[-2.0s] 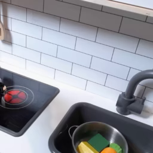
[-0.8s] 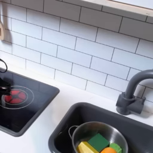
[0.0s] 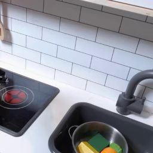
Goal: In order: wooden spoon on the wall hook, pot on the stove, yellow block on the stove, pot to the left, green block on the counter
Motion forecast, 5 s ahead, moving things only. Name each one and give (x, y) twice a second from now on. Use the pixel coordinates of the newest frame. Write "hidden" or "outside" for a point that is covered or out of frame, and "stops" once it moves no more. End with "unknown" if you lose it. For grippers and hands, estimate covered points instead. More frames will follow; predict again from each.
wooden spoon: hidden (1, 62) (2, 56) (4, 50) (5, 45) (10, 34) (14, 33) (15, 32) (13, 33) (14, 32) (15, 28)
gripper: outside outside (2, 57) (8, 46) (13, 39) (18, 27) (21, 27) (23, 30) (19, 28) (20, 29) (22, 23)

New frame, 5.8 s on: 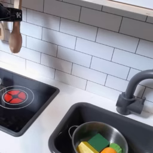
wooden spoon: (16, 22) (20, 22) (23, 22) (30, 21) (30, 20) (29, 21) (30, 23) (33, 23) (37, 22) (34, 20) (35, 20)
gripper: (23, 19) (28, 18) (31, 20) (36, 17) (36, 17) (35, 18) (35, 20) (38, 22) (42, 23) (41, 33) (29, 41)

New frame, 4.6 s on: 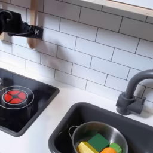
gripper: (38, 34) (29, 45) (18, 57) (11, 62) outside outside outside outside outside outside outside

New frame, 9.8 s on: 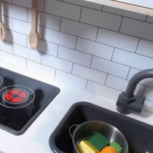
gripper: outside outside outside (19, 7) (24, 40) (43, 71) (62, 98) (74, 111) (81, 123) (85, 128) (90, 126)

